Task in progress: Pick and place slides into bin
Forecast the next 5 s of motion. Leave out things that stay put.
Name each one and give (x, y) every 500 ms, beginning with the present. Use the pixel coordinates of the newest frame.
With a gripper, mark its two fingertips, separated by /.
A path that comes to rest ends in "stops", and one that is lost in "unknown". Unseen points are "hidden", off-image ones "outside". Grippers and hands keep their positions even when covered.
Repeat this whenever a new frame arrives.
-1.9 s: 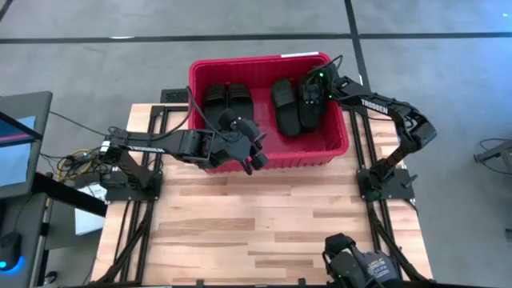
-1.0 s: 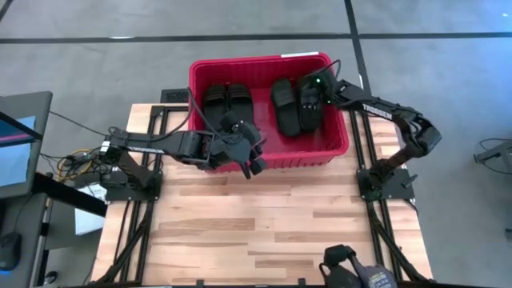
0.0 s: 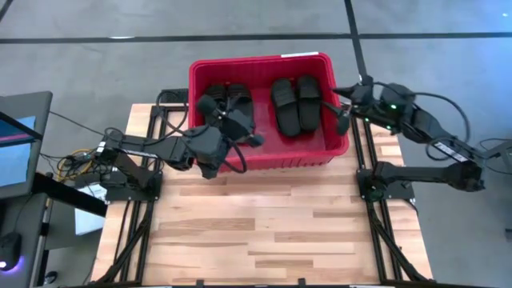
robot's left gripper: (242, 93)/(252, 101) (269, 94)/(278, 104) (273, 96)/(280, 106) (267, 105)/(274, 115) (228, 112)/(235, 121) (203, 112)/(208, 117) (194, 118)/(200, 121) (205, 147)/(205, 157) (203, 155)/(203, 165) (189, 155)/(190, 165) (185, 155)/(185, 164)
robot's right gripper: (322, 102)/(329, 90) (325, 114)/(329, 101) (332, 133)/(332, 116) (344, 141)/(344, 126) (341, 150)/(340, 135) (352, 148)/(349, 135) (362, 149)/(358, 136) (354, 172)/(350, 155) (351, 177)/(345, 161) (360, 173)/(355, 157) (363, 179)/(356, 164)

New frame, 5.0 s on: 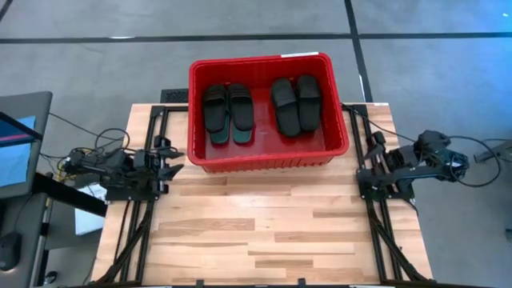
robot's left gripper: (185, 155)/(185, 164) (185, 164)/(183, 174) (178, 157)/(177, 167) (188, 149)/(188, 158) (189, 150)/(189, 159) (190, 159)/(190, 169) (190, 170)/(188, 181) (191, 164)/(190, 175) (191, 155)/(191, 165) stops
robot's right gripper: (363, 179)/(356, 164) (358, 185)/(350, 169) (355, 180)/(348, 165) (350, 177)/(344, 162) (350, 177)/(344, 162) (353, 180)/(346, 165) (353, 183)/(346, 167) (352, 181)/(346, 166) (347, 175)/(343, 160) stops

